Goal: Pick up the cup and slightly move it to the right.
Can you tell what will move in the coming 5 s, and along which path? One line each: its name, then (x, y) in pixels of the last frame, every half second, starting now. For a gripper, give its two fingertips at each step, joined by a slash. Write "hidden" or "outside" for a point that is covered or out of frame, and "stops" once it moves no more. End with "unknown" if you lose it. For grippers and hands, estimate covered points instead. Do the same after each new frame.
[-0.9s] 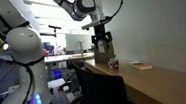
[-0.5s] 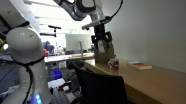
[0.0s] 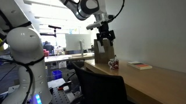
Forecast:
red and white patterned mug: (114, 64) (114, 64) (114, 64) (114, 64) (116, 65) (122, 66) (127, 67) (129, 70) (129, 71) stops
gripper: (112, 46)/(103, 46) (119, 53)/(111, 51) (122, 59)/(115, 57) (122, 63)/(116, 61) (120, 64)/(118, 62) (123, 63)/(122, 63) (132, 63)/(131, 63) (136, 70)/(134, 69) (136, 69)/(132, 68) (139, 58)/(128, 56) (128, 47)/(119, 47)

